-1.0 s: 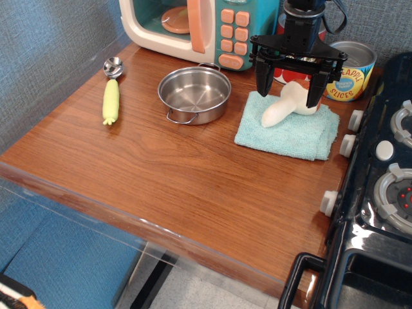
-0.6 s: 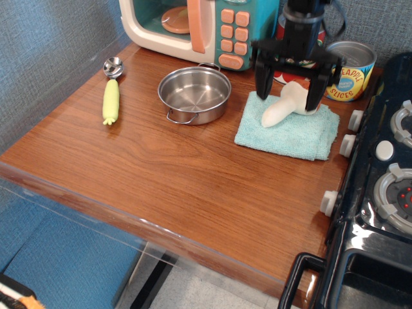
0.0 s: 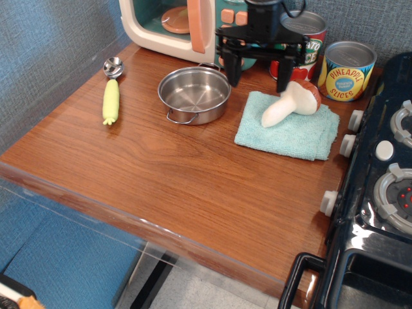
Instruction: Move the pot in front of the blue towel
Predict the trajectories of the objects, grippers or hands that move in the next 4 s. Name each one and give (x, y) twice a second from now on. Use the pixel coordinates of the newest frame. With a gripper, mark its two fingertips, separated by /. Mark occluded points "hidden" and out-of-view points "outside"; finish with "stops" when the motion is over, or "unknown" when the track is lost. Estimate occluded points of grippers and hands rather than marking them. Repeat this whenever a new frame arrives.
small steel pot: (194, 95) (194, 95) (194, 95) (192, 93) (187, 91) (221, 148) (230, 178) (222, 178) (221, 178)
black robot gripper: (234, 86)/(281, 92) (213, 84)/(254, 90) (213, 104)/(243, 111) (220, 104)/(236, 109) (222, 103)/(230, 106) (258, 167)/(267, 172) (259, 198)/(270, 206) (246, 200)/(269, 211) (248, 175)/(301, 191)

